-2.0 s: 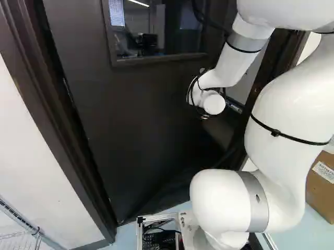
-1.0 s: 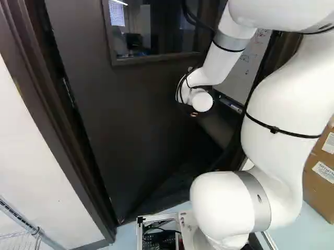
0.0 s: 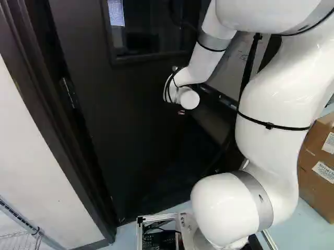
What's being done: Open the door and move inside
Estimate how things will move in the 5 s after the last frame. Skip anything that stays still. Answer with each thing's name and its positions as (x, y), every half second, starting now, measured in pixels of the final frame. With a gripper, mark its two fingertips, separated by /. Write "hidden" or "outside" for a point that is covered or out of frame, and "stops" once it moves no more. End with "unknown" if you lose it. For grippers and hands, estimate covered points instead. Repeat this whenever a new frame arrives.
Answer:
dark door with window: (127, 90) (123, 89) (119, 88) (115, 88) (111, 87) (106, 87) (100, 86) (94, 86) (88, 86) (86, 86) (84, 86)
robot's right gripper: (170, 85)/(189, 88) (161, 85)/(180, 87) (153, 85)/(171, 86) (144, 84)/(163, 84) (136, 84)/(155, 84) (127, 85)/(146, 83) (119, 85)/(138, 82) (110, 86)/(129, 82) (102, 86)/(121, 82) (96, 87)/(115, 82) (93, 87)/(113, 82)

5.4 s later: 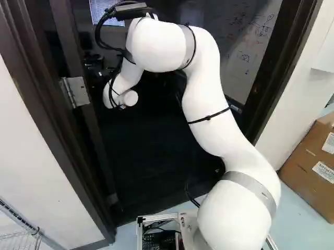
robot's right gripper: (93, 87)/(113, 82) (96, 87)/(115, 82) (102, 86)/(121, 82) (110, 87)/(128, 82) (117, 87)/(136, 83) (124, 88)/(143, 84) (131, 90)/(150, 86) (141, 90)/(160, 87) (151, 90)/(171, 89) (160, 91)/(180, 90) (168, 92)/(189, 92)

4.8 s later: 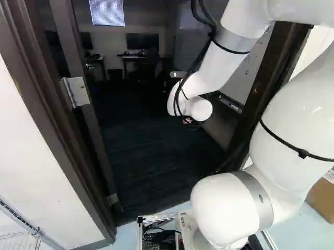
dark door with window: (81, 86) (81, 86) (81, 86) (82, 86) (75, 91) (63, 100) (54, 111) (50, 121) (50, 128) (50, 133) (49, 140)
robot's right gripper: (165, 91)/(186, 91) (174, 92)/(195, 93) (177, 93)/(199, 94) stops

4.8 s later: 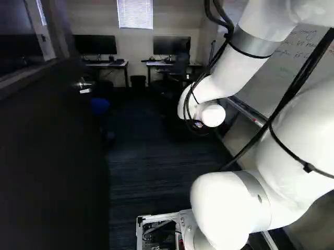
dark door with window: (51, 135) (47, 147) (43, 159) (38, 179) (30, 209) (16, 232) hidden hidden hidden hidden hidden

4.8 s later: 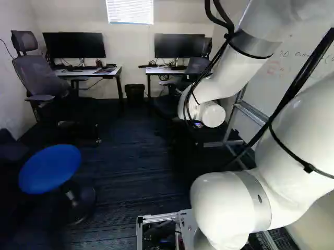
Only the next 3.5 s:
robot's right gripper: (177, 93)/(198, 94) (176, 98)/(198, 98) (174, 107)/(196, 107) (173, 113)/(195, 112) stops

